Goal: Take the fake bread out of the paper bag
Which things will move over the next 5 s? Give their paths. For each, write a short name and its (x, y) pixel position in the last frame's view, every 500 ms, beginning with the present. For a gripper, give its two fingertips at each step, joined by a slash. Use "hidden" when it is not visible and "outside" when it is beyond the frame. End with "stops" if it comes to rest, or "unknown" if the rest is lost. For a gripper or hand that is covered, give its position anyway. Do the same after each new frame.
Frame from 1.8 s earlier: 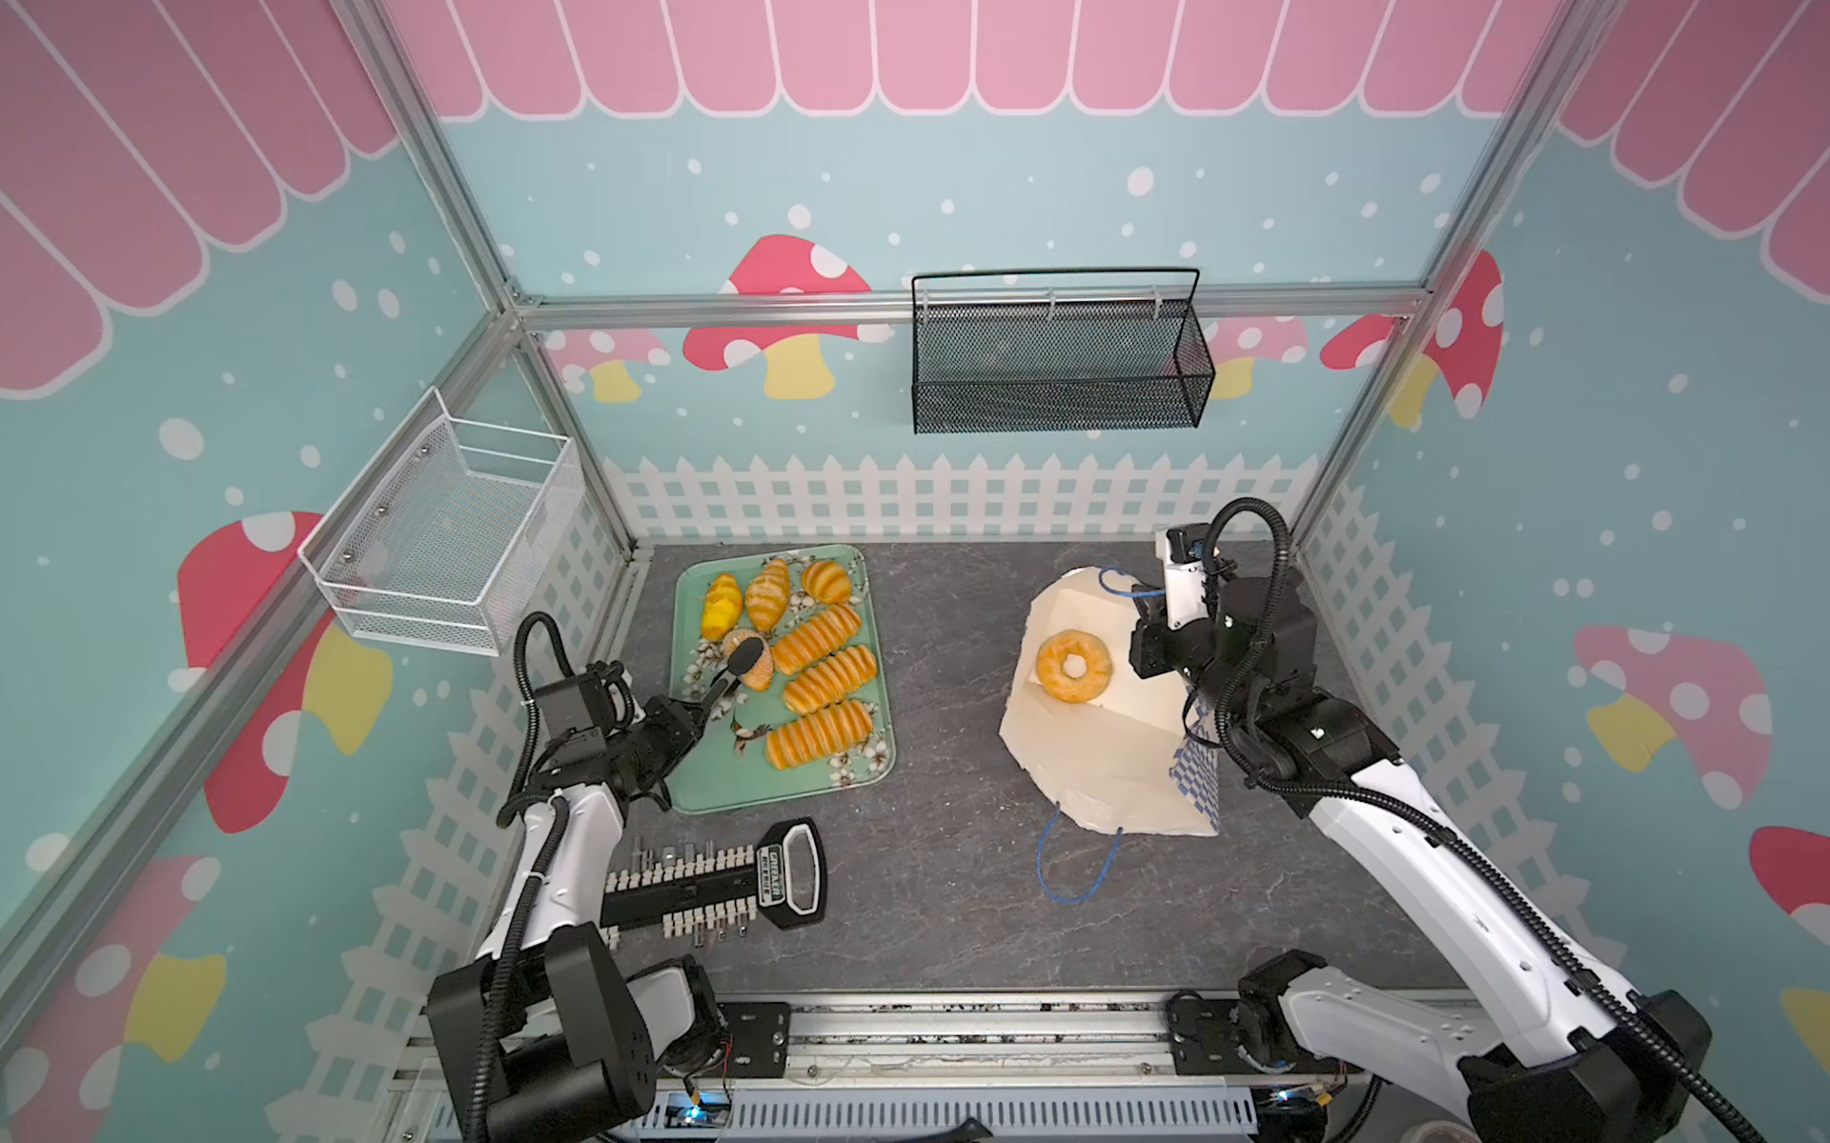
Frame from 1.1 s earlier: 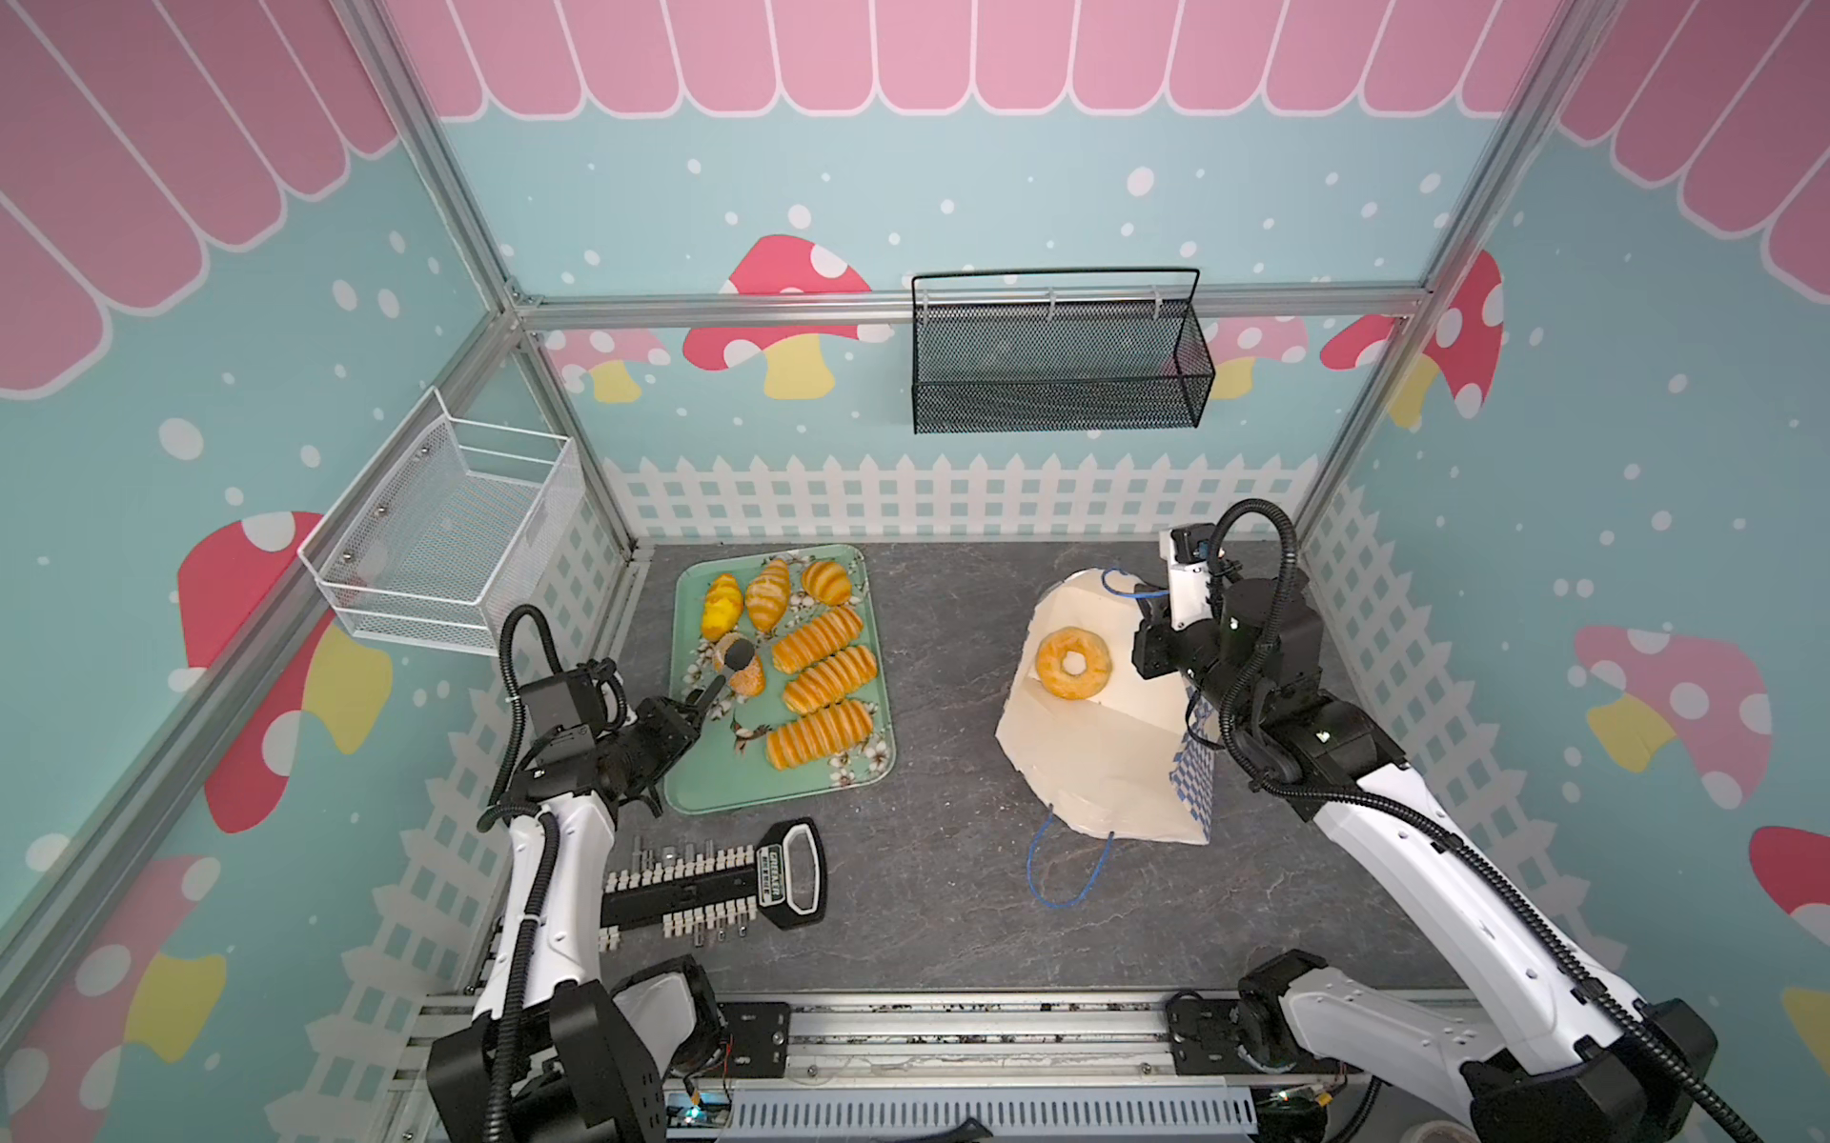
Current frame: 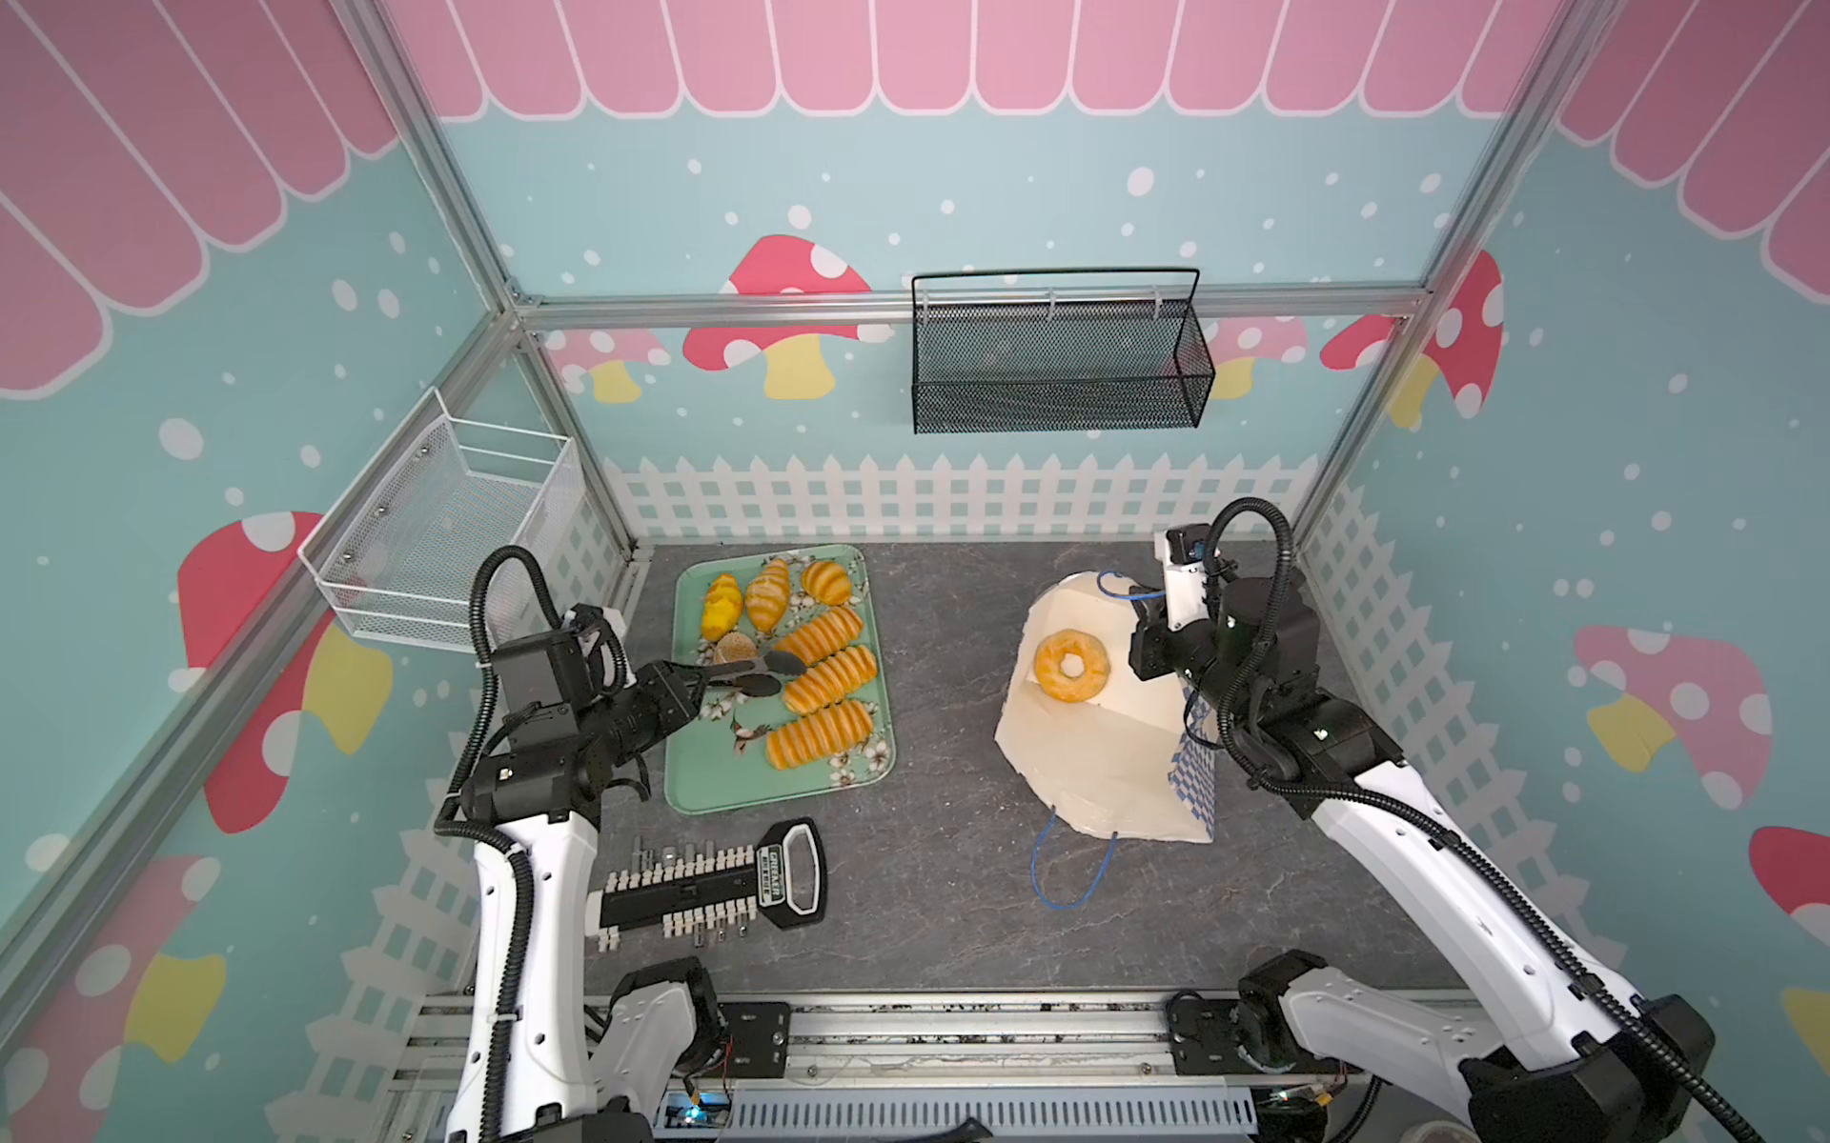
black metal tongs: (712, 680) (821, 633) (984, 705) (1036, 725) (1059, 723) stops
robot's left gripper: (684, 687)/(703, 675) (797, 621)/(814, 623) (979, 701)/(992, 720) (1035, 705)/(1047, 723) (1055, 709)/(1064, 727) (1055, 699)/(1069, 725) (1062, 698)/(1074, 720) (1043, 715)/(1058, 739) (1021, 718)/(1042, 745) (1010, 738)/(1029, 762) (1013, 742)/(1026, 761)

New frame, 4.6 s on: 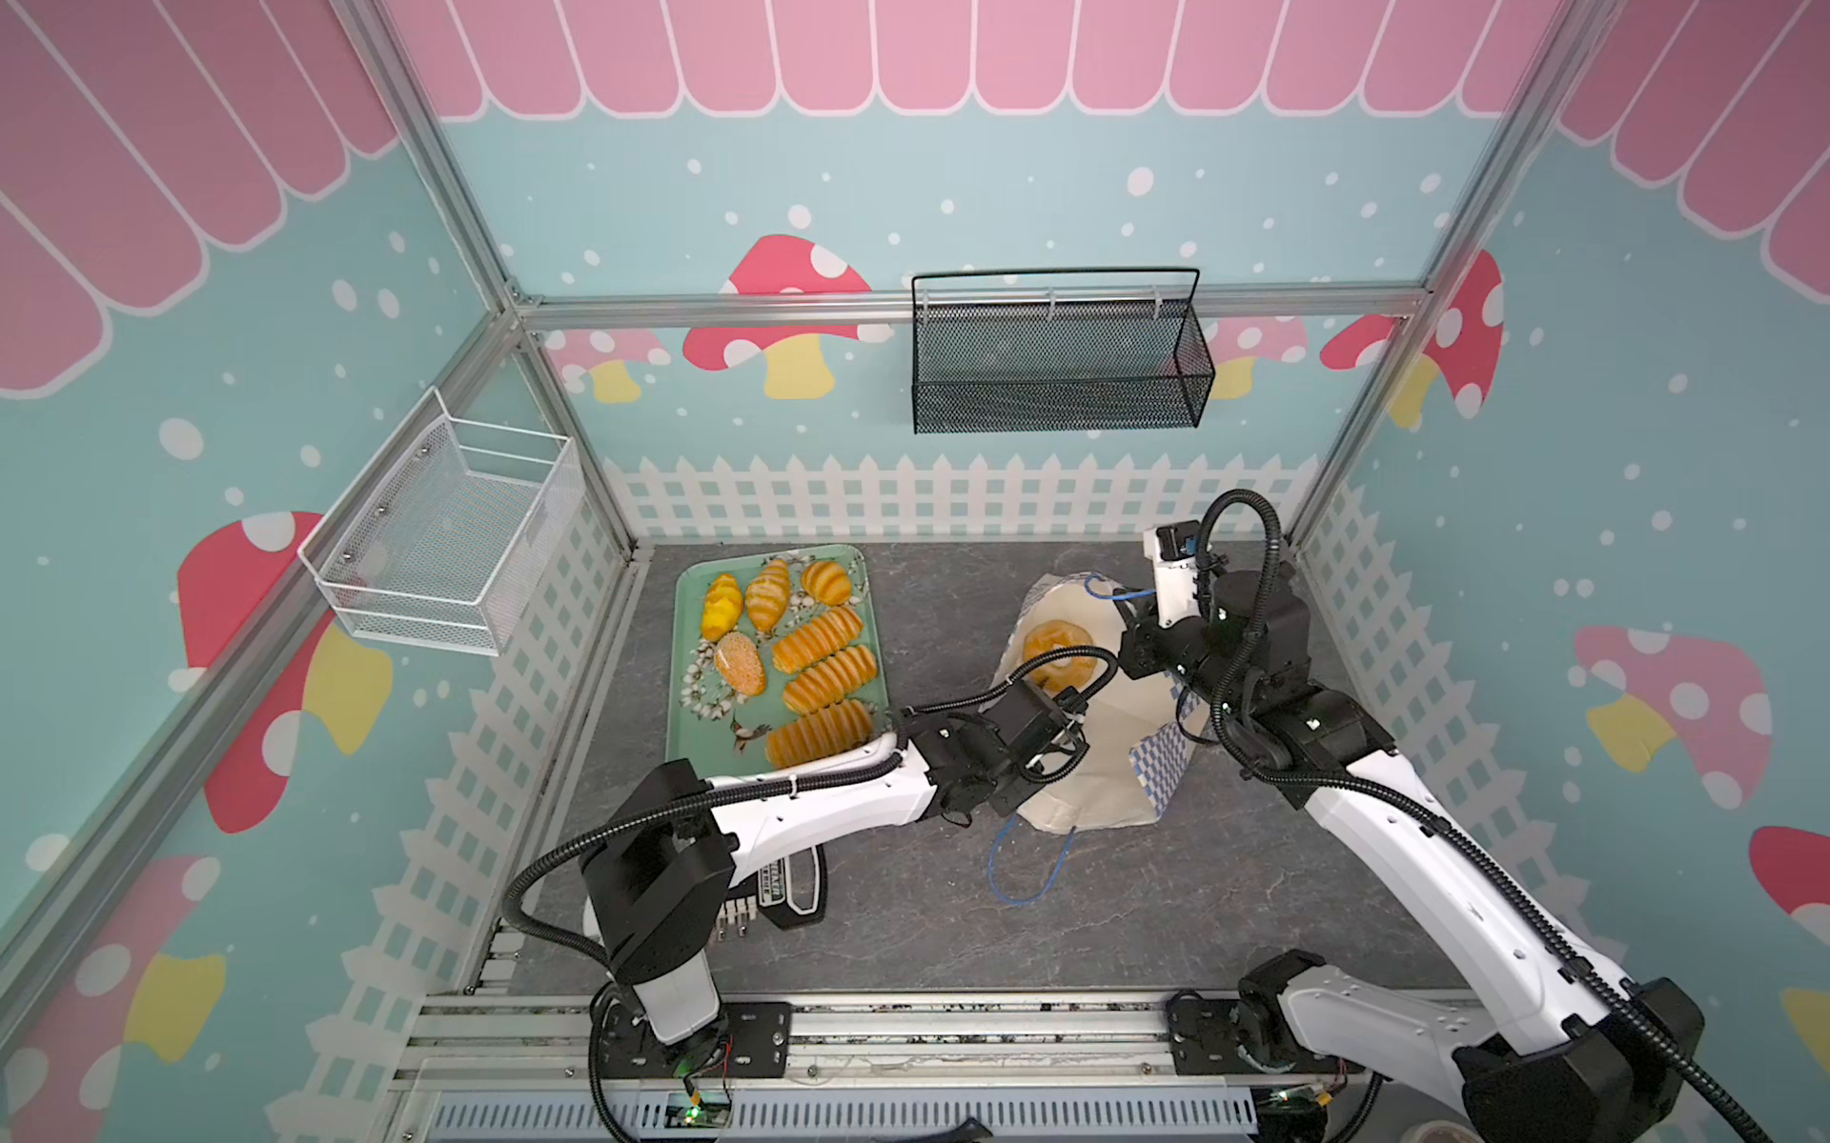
robot's left gripper: (1010, 744)/(1025, 764) (1013, 739)/(1026, 758) (1014, 725)/(1027, 743) (1019, 716)/(1032, 736) (1025, 709)/(1037, 729) (1033, 707)/(1043, 726) stops

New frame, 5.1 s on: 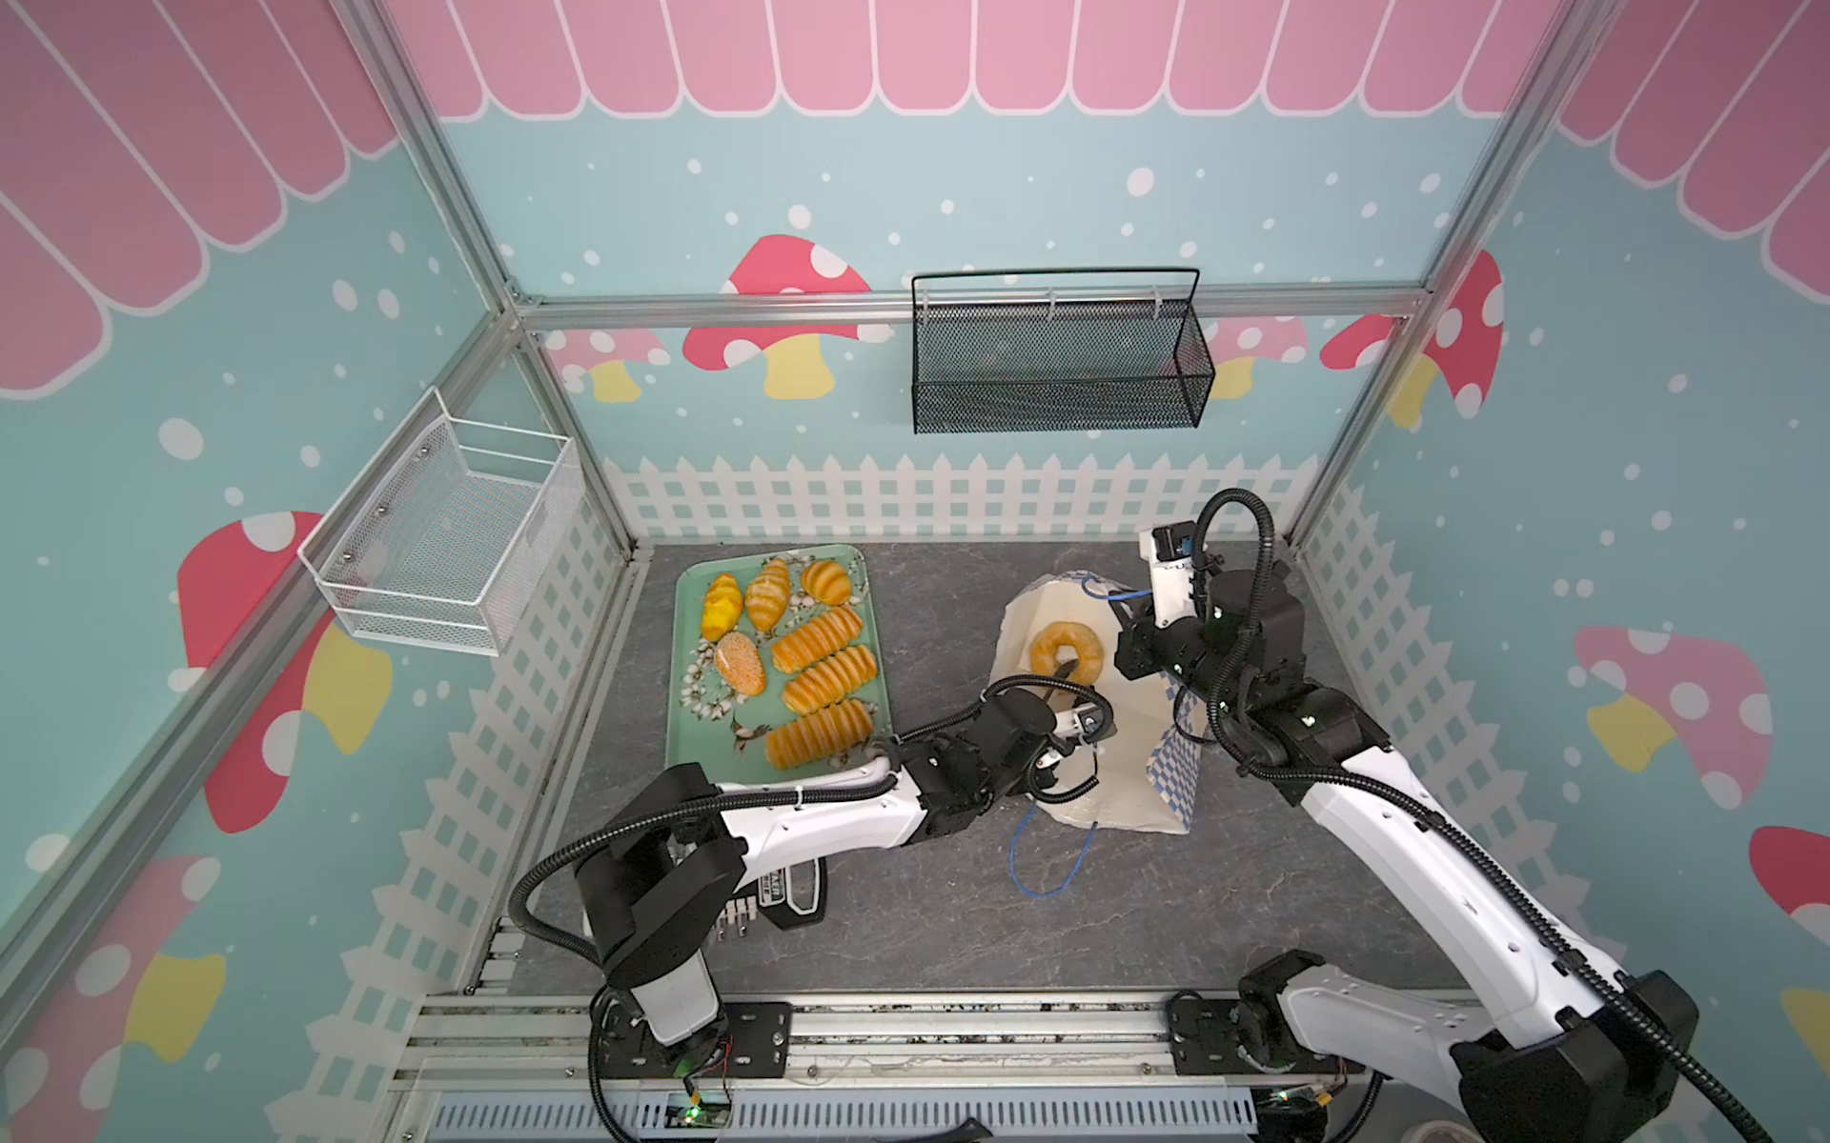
ring-shaped fake bread: (1067, 654) (1069, 648) (1069, 644) (1069, 643) (1060, 631) (1069, 634) (1069, 646) (1024, 646) (998, 623) (909, 580) (822, 600)
checkered paper bag: (1095, 706) (1095, 706) (1094, 704) (1092, 703) (1092, 703) (1090, 700) (1088, 691) (1078, 672) (1084, 652) stops
black metal tongs: (1049, 717) (1052, 710) (1052, 707) (1052, 706) (1043, 701) (1041, 703) (1026, 717) (978, 714) (941, 694) (852, 657) (782, 659)
robot's left gripper: (1045, 710)/(1052, 728) (1048, 709)/(1054, 726) (1046, 703)/(1054, 723) (1044, 700)/(1051, 718) (1039, 691)/(1046, 708) (1035, 699)/(1044, 717) (1017, 722)/(1027, 742) (960, 722)/(973, 743) (911, 708)/(927, 729) (837, 667)/(857, 681) (754, 663)/(772, 663)
robot's right gripper: (1110, 594)/(1110, 594) (1110, 595)/(1110, 595) (1110, 595)/(1110, 595) (1110, 595)/(1110, 595) (1110, 595)/(1110, 595) (1111, 594)/(1111, 594) (1112, 574)/(1113, 574) (1109, 561)/(1109, 561) stops

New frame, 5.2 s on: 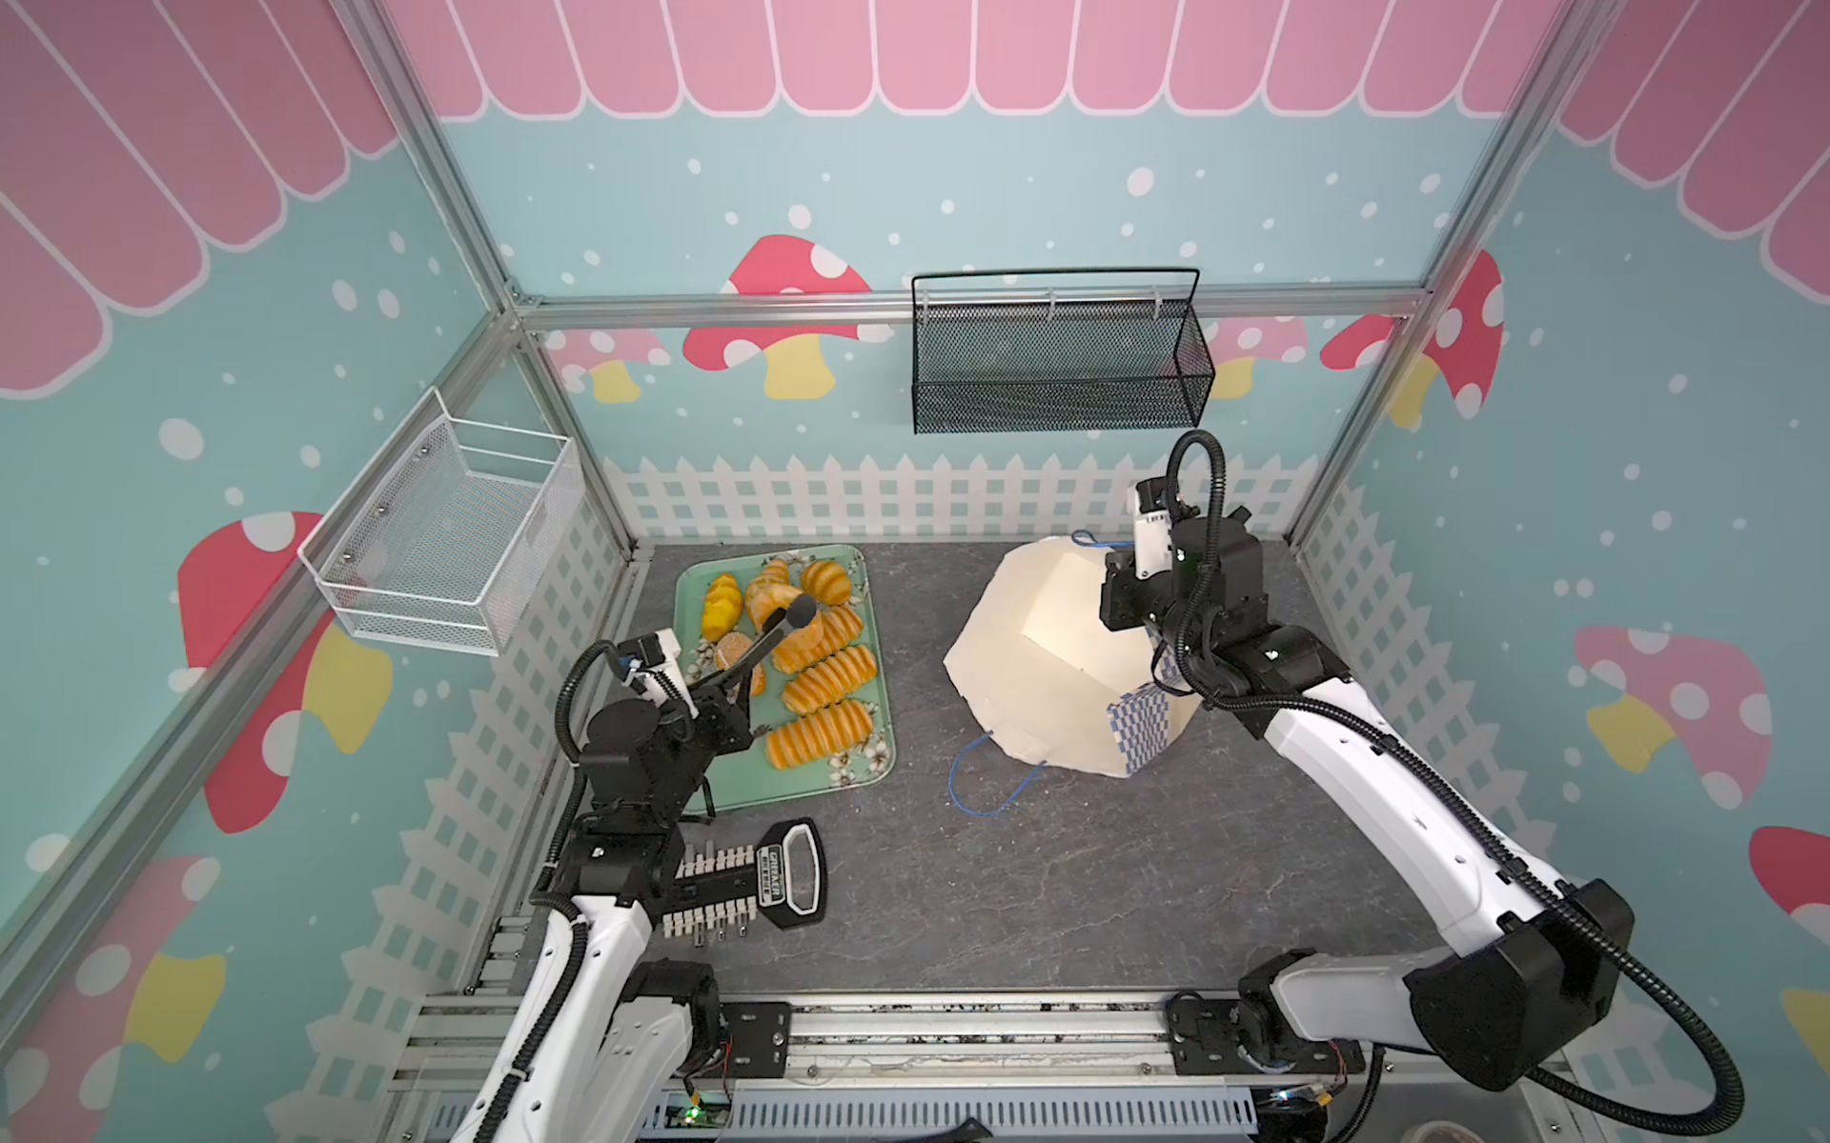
ring-shaped fake bread: (781, 609) (735, 621) (709, 657) (710, 681) (712, 694) (715, 707) (717, 724) (720, 741) stops
checkered paper bag: (1072, 657) (1072, 660) (1064, 672) (1059, 606) (1066, 619) (1074, 633) stops
black metal tongs: (749, 660) (706, 668) (686, 706) (692, 730) (694, 745) (695, 761) (694, 780) (692, 800) (686, 797) (760, 733) (864, 710)
robot's left gripper: (729, 672)/(745, 668) (684, 696)/(697, 689) (670, 739)/(680, 728) (677, 765)/(685, 753) (678, 791)/(685, 778) (681, 804)/(688, 789) (678, 812)/(686, 796) (677, 822)/(686, 804) (667, 818)/(677, 801) (706, 742)/(717, 730) (878, 701)/(895, 700)
robot's right gripper: (1109, 557)/(1109, 557) (1107, 568)/(1107, 568) (1086, 556)/(1086, 556) (1132, 528)/(1132, 528) (1139, 502)/(1158, 503) (1139, 504)/(1161, 504) (1144, 500)/(1167, 499) (1151, 501)/(1174, 500) (1156, 509)/(1180, 508) (1173, 553)/(1198, 552) (1272, 552)/(1308, 557)

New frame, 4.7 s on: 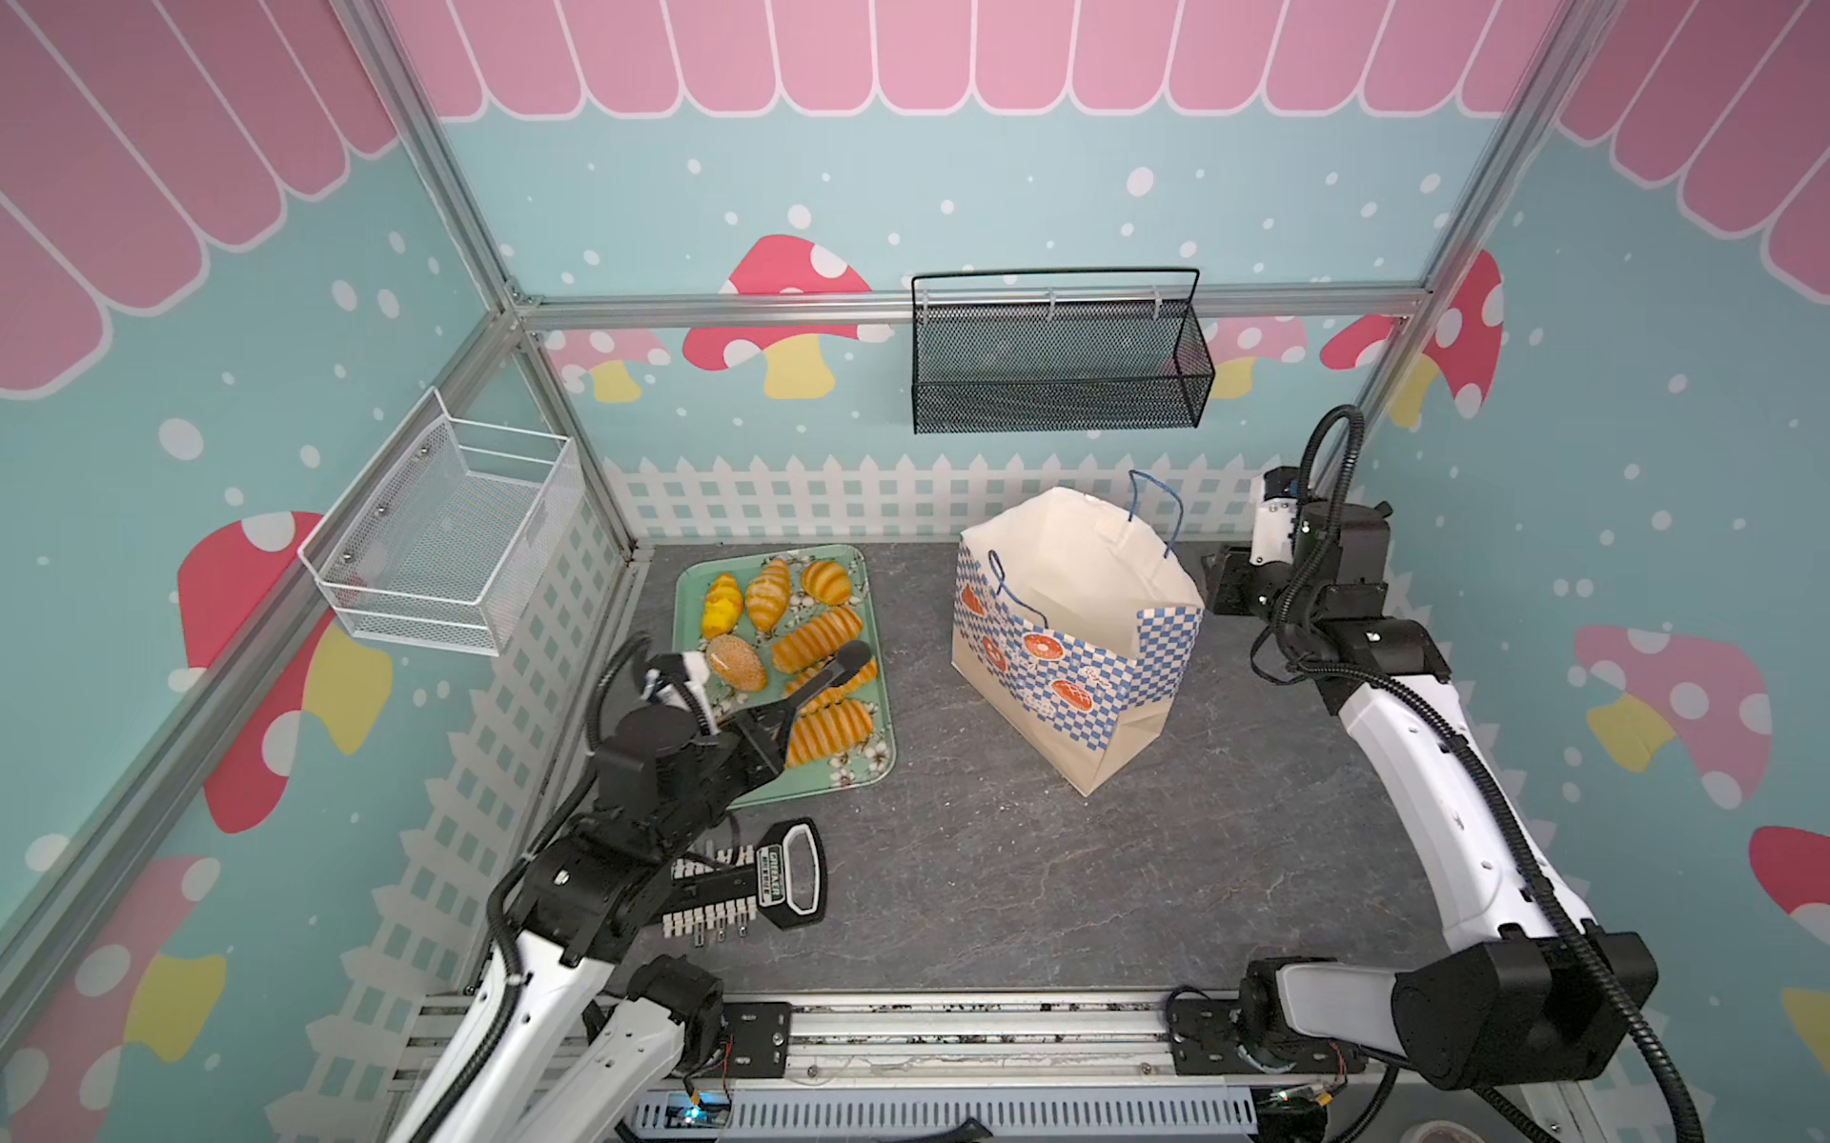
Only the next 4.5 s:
checkered paper bag: (1075, 634) (1075, 634) (1080, 634) (1102, 637) (1147, 643) (1144, 642) (1132, 640) stops
black metal tongs: (798, 706) (898, 712) (924, 729) (942, 741) stops
robot's left gripper: (775, 715)/(789, 708) (903, 703)/(921, 703) (922, 733)/(939, 734) (921, 751)/(959, 757) (895, 712)/(947, 721) (645, 676)/(724, 648) (635, 720)/(707, 690) (666, 700)/(737, 679) (686, 676)/(756, 660) (687, 684)/(758, 668)
robot's right gripper: (1199, 554)/(1226, 555) (1282, 590)/(1322, 598) (1256, 673)/(1315, 684) (1246, 702)/(1312, 713) (1241, 694)/(1319, 705) (1233, 693)/(1311, 698) (1197, 699)/(1270, 693) (1196, 707)/(1268, 701) (1189, 686)/(1261, 680) (1189, 688)/(1260, 682)

